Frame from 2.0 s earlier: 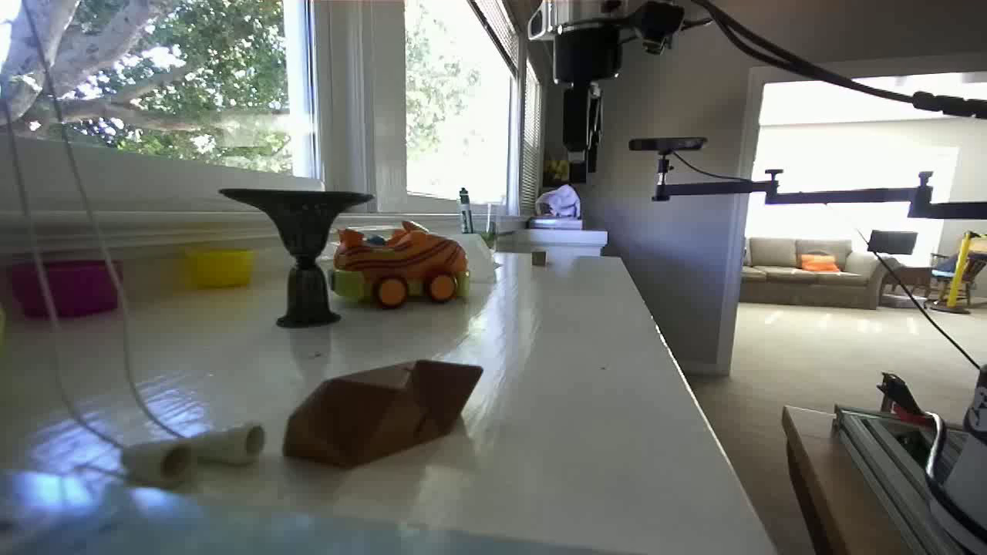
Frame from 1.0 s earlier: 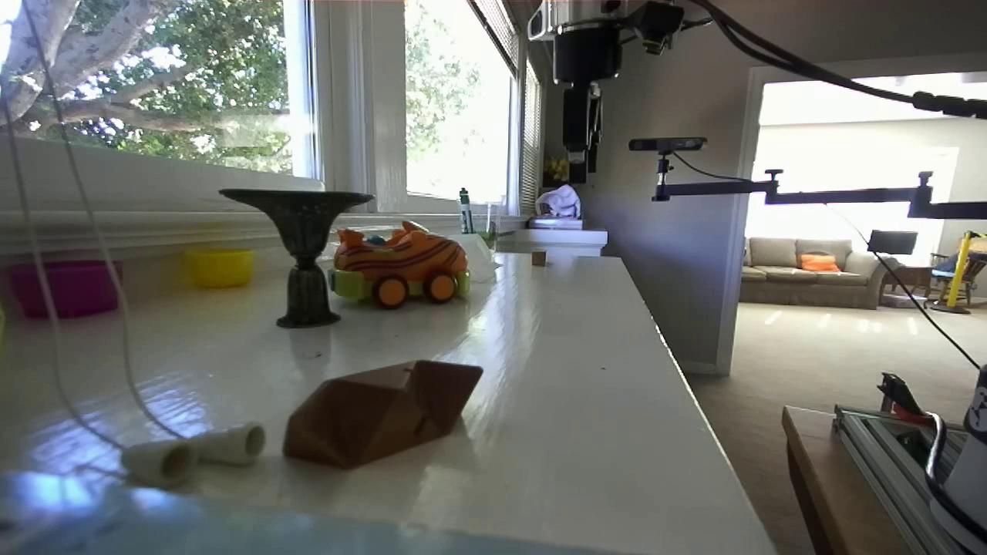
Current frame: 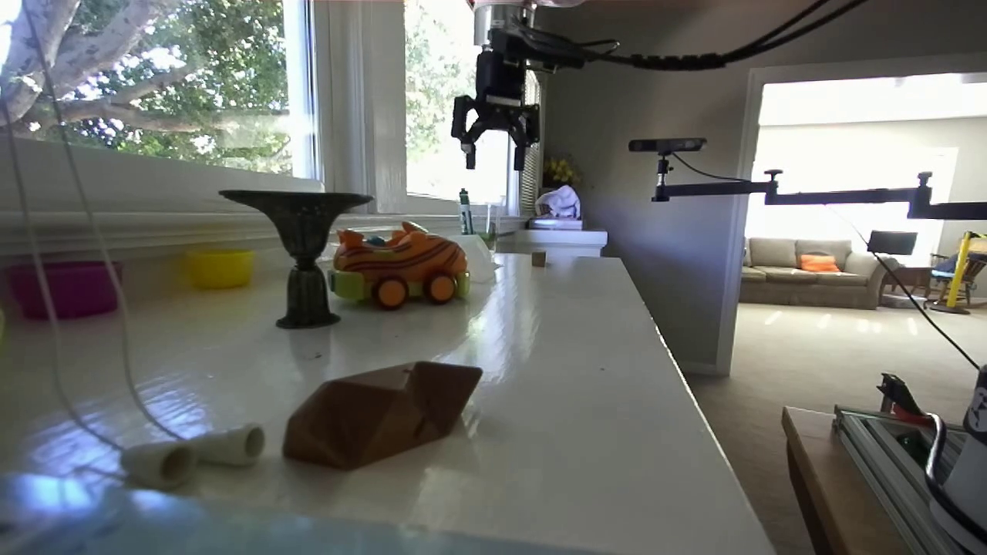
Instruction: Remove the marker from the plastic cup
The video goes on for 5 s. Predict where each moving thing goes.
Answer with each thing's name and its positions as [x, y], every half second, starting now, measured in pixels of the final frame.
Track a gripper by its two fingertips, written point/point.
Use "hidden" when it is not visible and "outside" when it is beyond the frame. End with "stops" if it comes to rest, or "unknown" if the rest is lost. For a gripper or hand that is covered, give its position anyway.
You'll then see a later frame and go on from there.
gripper: [519, 170]/[476, 171] [477, 178]/[430, 176] [472, 187]/[429, 187] [470, 183]/[429, 184] [475, 183]/[434, 184] [478, 187]/[441, 189] [486, 192]/[451, 195] stops

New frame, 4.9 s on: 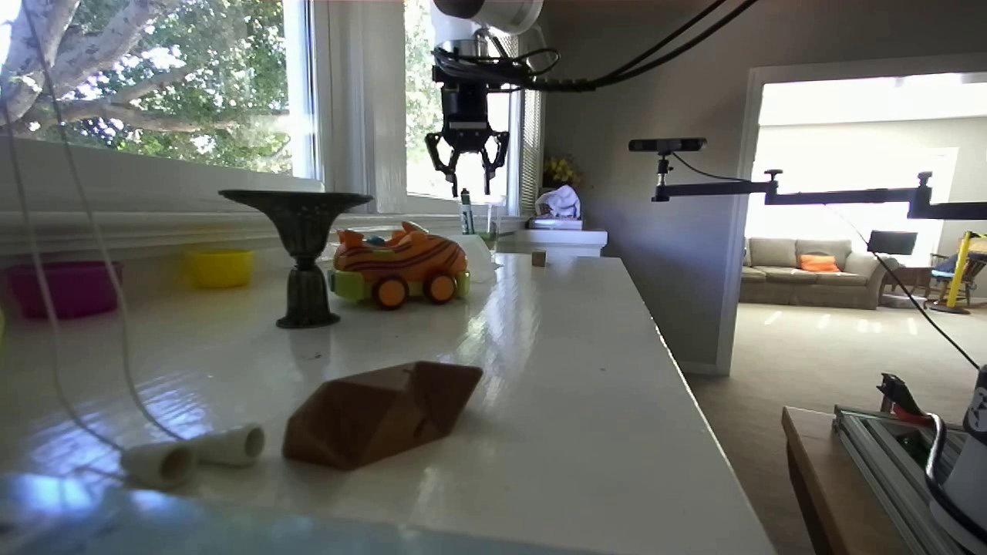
green and white marker: [469, 231] [469, 231] [470, 231] [470, 231] [470, 231] [469, 231] [469, 231] [469, 231] [468, 231] [468, 230] [463, 212]
gripper: [487, 195]/[458, 198] [485, 193]/[456, 196] [479, 193]/[453, 195] [471, 196]/[459, 197] [471, 196]/[458, 197] [475, 203]/[459, 205] [483, 201]/[451, 205] [480, 197]/[450, 200] [474, 192]/[450, 194] [466, 193]/[456, 194] [467, 186]/[458, 187]

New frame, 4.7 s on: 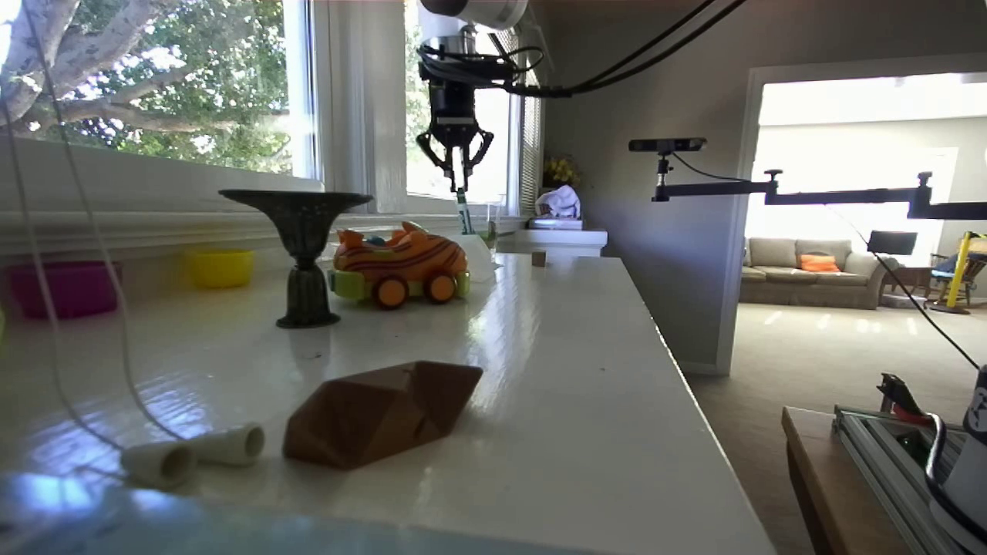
green and white marker: [467, 230] [459, 196] [450, 162] [469, 162] [492, 167] [511, 171] [513, 171] [517, 177] [523, 194] [523, 210] [520, 229]
gripper: [465, 192]/[456, 193] [470, 174]/[461, 175] [456, 130]/[446, 129] [436, 69]/[425, 65] [509, 126]/[499, 125] [515, 142]/[505, 141] [516, 142]/[505, 141] [514, 156]/[502, 155] [516, 178]/[505, 177] [516, 189]/[504, 189] [512, 206]/[501, 207]

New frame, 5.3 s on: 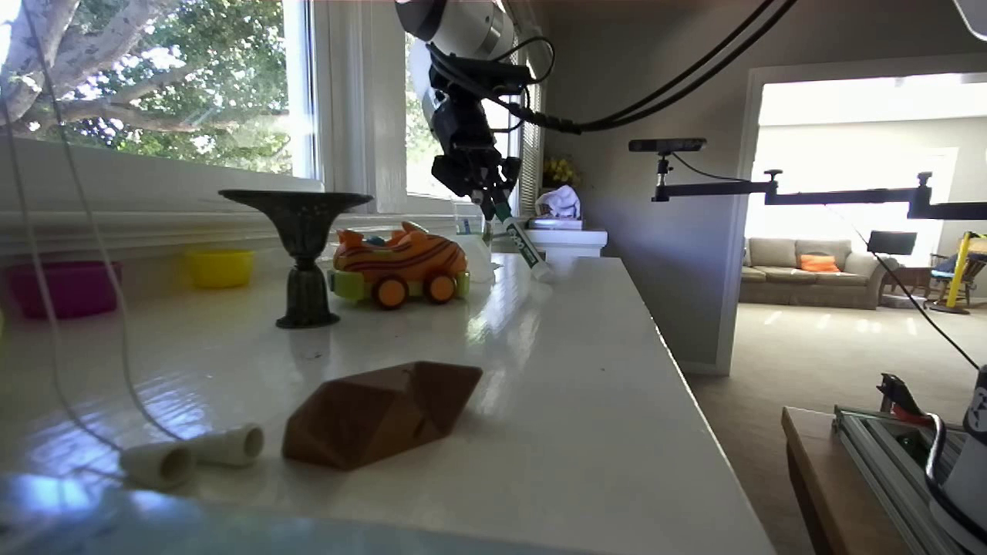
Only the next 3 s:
green and white marker: [521, 242] [524, 247] [527, 252] [528, 259] [524, 270] stops
gripper: [509, 216]/[498, 217] [508, 229]/[497, 230] [509, 240]/[498, 242] [509, 243]/[498, 246] [512, 240]/[486, 245] [497, 195]/[475, 197] [523, 129]/[501, 120]

